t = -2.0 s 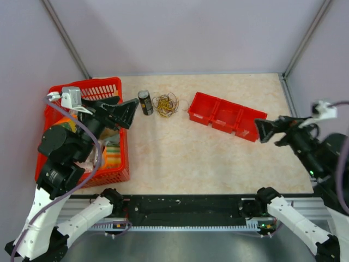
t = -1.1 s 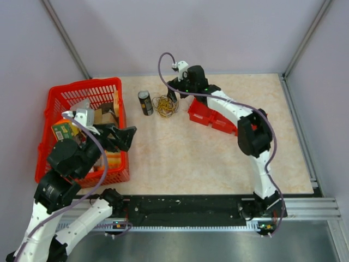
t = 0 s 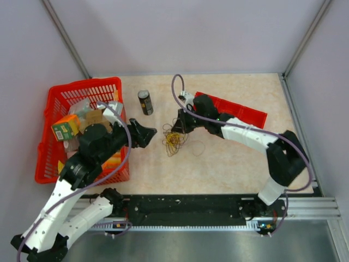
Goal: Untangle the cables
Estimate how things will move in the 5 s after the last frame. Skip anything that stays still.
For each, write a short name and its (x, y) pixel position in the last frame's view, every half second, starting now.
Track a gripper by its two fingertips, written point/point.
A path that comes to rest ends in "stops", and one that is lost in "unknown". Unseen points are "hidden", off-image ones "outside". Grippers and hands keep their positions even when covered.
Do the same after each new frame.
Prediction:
yellow and black cable tangle: (174, 140) (182, 165) (184, 175) (181, 173) (178, 171) (178, 169) (183, 164) (202, 169) (222, 173) (218, 172) (185, 163)
dark brown cable: (174, 138) (185, 163) (195, 171) (207, 164) (219, 156) (248, 145) (265, 146) (268, 148) (271, 150) (270, 149) (267, 145)
yellow cable: (173, 140) (182, 166) (184, 176) (181, 174) (178, 172) (178, 169) (183, 164) (203, 168) (222, 173) (218, 171) (184, 162)
thin pink cable: (191, 146) (197, 163) (199, 168) (199, 168) (200, 167) (198, 164) (198, 156) (216, 161) (235, 165) (228, 161) (190, 146)
robot's left gripper: (142, 128)/(156, 129) (171, 150)/(182, 153) (175, 162)/(189, 167) (176, 166)/(190, 169) (175, 163)/(182, 164) (170, 161)/(180, 162) (159, 150)/(167, 151) (164, 142)/(167, 142) (204, 160)/(215, 166) (208, 152)/(208, 152) (137, 128)/(137, 128)
robot's right gripper: (172, 130)/(172, 130) (193, 162)/(203, 157) (200, 172)/(206, 171) (198, 176)/(198, 176) (237, 141)/(237, 141) (301, 130)/(302, 130) (336, 134)/(336, 134) (328, 126)/(328, 126) (274, 128)/(275, 128) (290, 132)/(290, 132) outside

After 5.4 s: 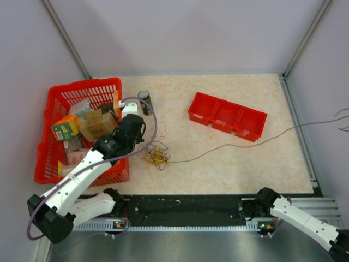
dark brown cable: (265, 141) (310, 163) (281, 163) (251, 162) (246, 162) (240, 163) (238, 160) (199, 146) (181, 157) (181, 168) (181, 175)
yellow cable: (154, 154) (146, 147) (135, 109) (146, 130) (150, 140) (154, 151) stops
robot's left gripper: (135, 132)/(135, 132) (118, 122)/(118, 122) (121, 93)/(121, 93) (147, 134)/(147, 134) (151, 131)/(165, 135) (204, 139)/(212, 155) (215, 138)/(215, 138) (168, 120)/(168, 120) (182, 136)/(182, 136) (179, 163)/(179, 163) (177, 173)/(177, 173)
robot's right gripper: outside outside (259, 117)/(259, 117) (231, 129)/(231, 129) (210, 135)/(210, 135) (209, 134)/(209, 134) (213, 139)/(213, 139) (218, 148)/(230, 145) (205, 163)/(218, 163) (200, 164)/(212, 162) (187, 168)/(198, 163)

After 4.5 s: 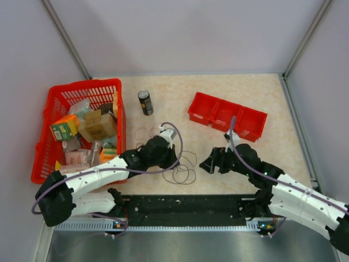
dark brown cable: (181, 168) (181, 175) (182, 176) (181, 180) (180, 180) (182, 176) (210, 148) (252, 104) (257, 88) (258, 94) (255, 118)
robot's left gripper: (179, 163)/(179, 163) (177, 173)/(177, 173) (172, 173)/(179, 175) (159, 160)/(168, 164) (152, 155)/(163, 160) (148, 154)/(159, 159) (153, 152)/(164, 157) (162, 151)/(174, 159) (163, 151)/(177, 161) stops
robot's right gripper: (200, 164)/(212, 162) (187, 168)/(198, 163) (181, 157)/(184, 156) (182, 172)/(193, 165) (181, 177)/(188, 172) (196, 171)/(196, 171) (223, 131)/(223, 131) (261, 80)/(261, 80) (275, 54)/(275, 54) (264, 93)/(264, 93) (255, 113)/(255, 113)

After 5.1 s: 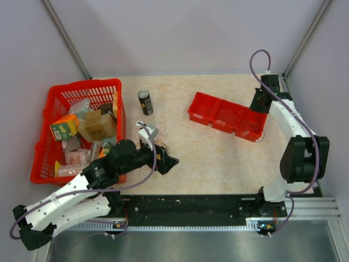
yellow and black cable tangle: (155, 151) (155, 151) (155, 151) (155, 151) (156, 152) (156, 155) (156, 156) (155, 157) (158, 156) (164, 159) (164, 166)
dark brown cable: (254, 123) (251, 111) (251, 122) stops
yellow cable: (154, 151) (154, 151) (154, 151) (154, 151) (155, 152) (155, 155) (155, 156) (155, 157) (150, 143) (137, 109) (134, 98)
robot's left gripper: (164, 150)/(178, 160) (164, 149)/(177, 159) (163, 149)/(177, 159) (155, 146)/(170, 151) (154, 145)/(166, 148) (151, 149)/(162, 150) (154, 148)/(164, 148) (158, 147)/(158, 147) (163, 134)/(163, 134) (126, 101)/(126, 101) (131, 83)/(131, 83)
robot's right gripper: (254, 110)/(254, 110) (252, 96)/(252, 96) (251, 122)/(251, 122) (241, 117)/(255, 121) (200, 125)/(214, 123) (160, 154)/(161, 154) (171, 164)/(171, 164) (167, 162)/(172, 162) (162, 157)/(163, 157) (182, 156)/(184, 156) (163, 152)/(172, 140)

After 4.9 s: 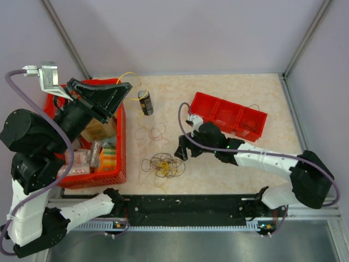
yellow cable: (135, 97) (132, 99) (150, 115) (180, 141) (201, 157) (203, 155) (206, 154) (206, 153) (207, 144) (216, 128) (225, 98)
robot's left gripper: (131, 82)/(131, 82) (129, 83)/(129, 83) (131, 102)/(131, 102) (180, 123)/(180, 123) (203, 163)/(206, 163) (174, 148)/(185, 154) (168, 149)/(179, 155) (170, 153)/(181, 159) (171, 152)/(182, 157) (168, 150)/(179, 156) (167, 151)/(179, 156)
robot's right gripper: (175, 154)/(187, 147) (145, 150)/(147, 148) (149, 90)/(149, 90) (187, 134)/(188, 134) (215, 159)/(215, 159) (207, 159)/(216, 158) (202, 152)/(217, 150) (207, 150)/(209, 150) (209, 142)/(209, 142) (229, 104)/(229, 104) (231, 73)/(231, 73)

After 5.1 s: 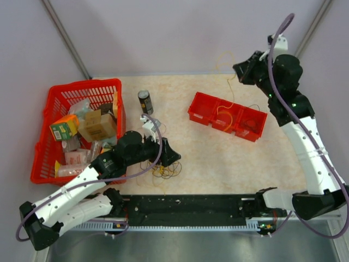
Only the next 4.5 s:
yellow cable: (226, 90) (233, 81) (229, 101) (230, 85) (229, 73) (234, 64) (237, 47) (225, 68) (227, 95) (226, 110)
robot's right gripper: (234, 66)/(234, 66) (235, 61)/(235, 61) (231, 80)/(231, 80) (232, 59)/(232, 59) (234, 41)/(234, 41) (241, 32)/(242, 32) (245, 27)/(245, 27) (231, 41)/(232, 41) (232, 76)/(232, 76) (234, 106)/(234, 106)

